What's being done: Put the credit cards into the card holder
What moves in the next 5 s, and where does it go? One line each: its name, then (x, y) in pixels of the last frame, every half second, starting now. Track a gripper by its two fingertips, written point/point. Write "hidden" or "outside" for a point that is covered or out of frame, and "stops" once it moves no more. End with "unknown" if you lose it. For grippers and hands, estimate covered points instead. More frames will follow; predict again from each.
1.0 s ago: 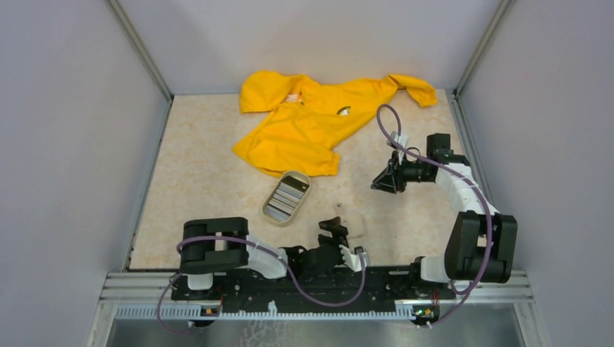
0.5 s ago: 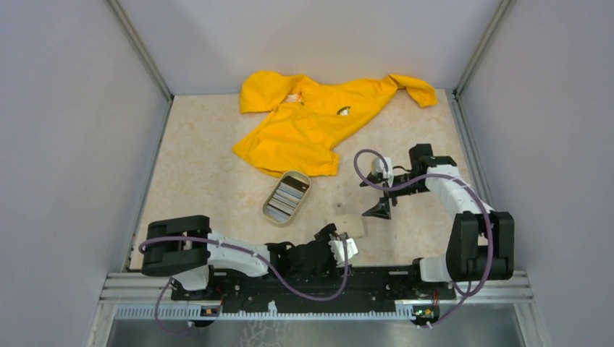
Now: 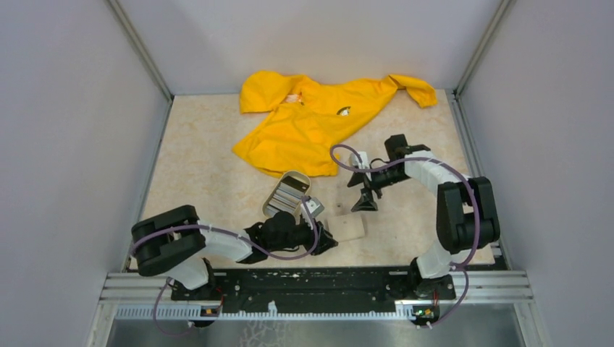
robot's left gripper: (333, 237)/(338, 243) (338, 236)/(338, 237) (340, 230)/(340, 230) stops
robot's right gripper: (351, 210)/(347, 187) (339, 208)/(339, 202) (338, 206)/(338, 205) (340, 207)/(340, 206) (346, 220)/(346, 220) (347, 221)/(347, 220) (346, 222)/(346, 221) stops

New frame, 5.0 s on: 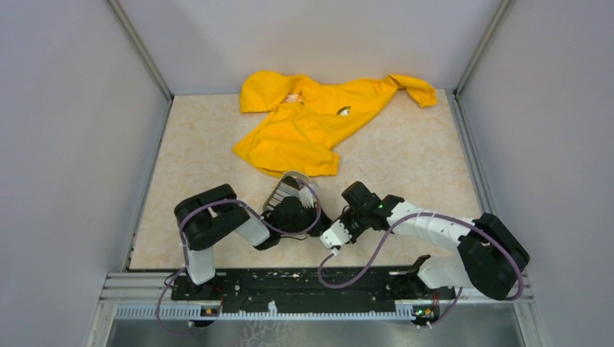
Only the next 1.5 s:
robot's left gripper: (340, 227)/(340, 227) (328, 208)/(332, 210) (276, 170)/(298, 181) (267, 172)/(290, 184)
robot's right gripper: (348, 225)/(344, 219) (360, 214)/(360, 183) (372, 137)/(402, 119) (381, 120)/(414, 111)

